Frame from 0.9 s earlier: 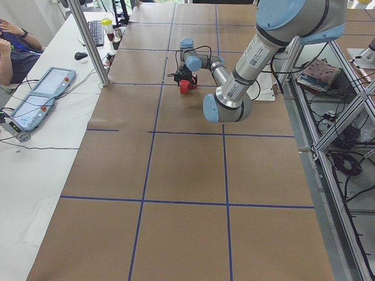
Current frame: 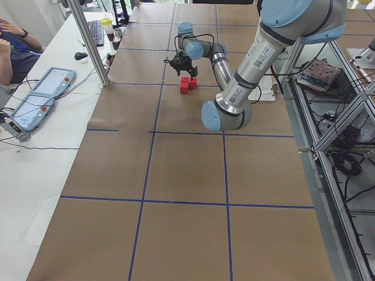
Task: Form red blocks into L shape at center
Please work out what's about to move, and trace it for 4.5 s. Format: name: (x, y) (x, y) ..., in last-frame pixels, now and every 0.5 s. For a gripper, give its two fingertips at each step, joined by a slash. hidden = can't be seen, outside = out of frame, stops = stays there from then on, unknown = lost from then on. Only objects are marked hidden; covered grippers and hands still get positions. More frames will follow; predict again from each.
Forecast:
robot's left gripper: (191, 81)/(179, 76) (185, 97)/(180, 87) (169, 126)/(173, 113) (169, 174)/(176, 157) (186, 205)/(191, 184) (185, 207)/(190, 186) (182, 205)/(188, 184) stops

